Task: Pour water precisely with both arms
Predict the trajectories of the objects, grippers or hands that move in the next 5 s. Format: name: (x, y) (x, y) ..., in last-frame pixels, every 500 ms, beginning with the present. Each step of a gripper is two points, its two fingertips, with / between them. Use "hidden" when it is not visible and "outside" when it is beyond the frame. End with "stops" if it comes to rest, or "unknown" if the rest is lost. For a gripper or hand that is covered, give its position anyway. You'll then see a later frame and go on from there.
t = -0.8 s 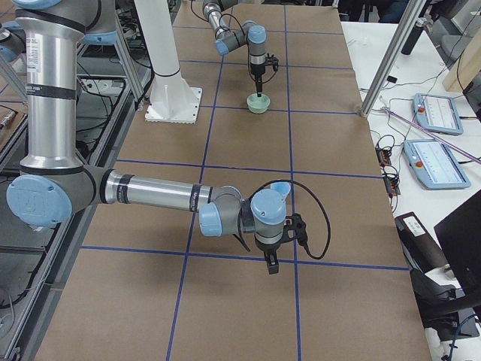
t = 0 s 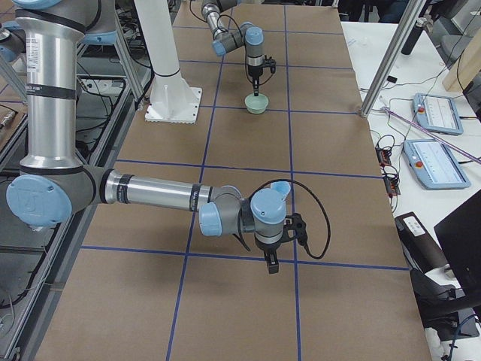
pale green bowl: (256, 104) (259, 94) (261, 71) (266, 46) (267, 38) (267, 37) (268, 40) stops
robot's left gripper: (256, 97)/(256, 97) (258, 88)/(258, 88) (262, 65)/(262, 65) (269, 40)/(269, 40) (270, 29)/(270, 29) (270, 33)/(270, 33) (270, 35)/(270, 35) (271, 37)/(270, 38) (273, 33)/(270, 36) (280, 16)/(276, 21) outside/(280, 3)

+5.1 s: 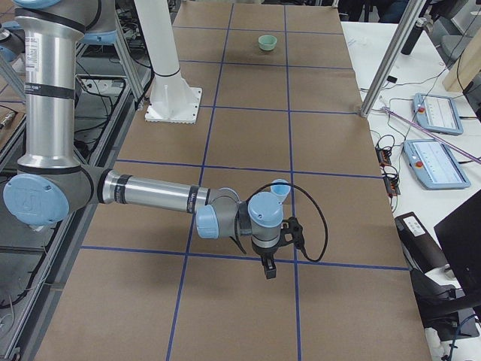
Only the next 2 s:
robot's left gripper: outside/(280, 2) outside outside stops

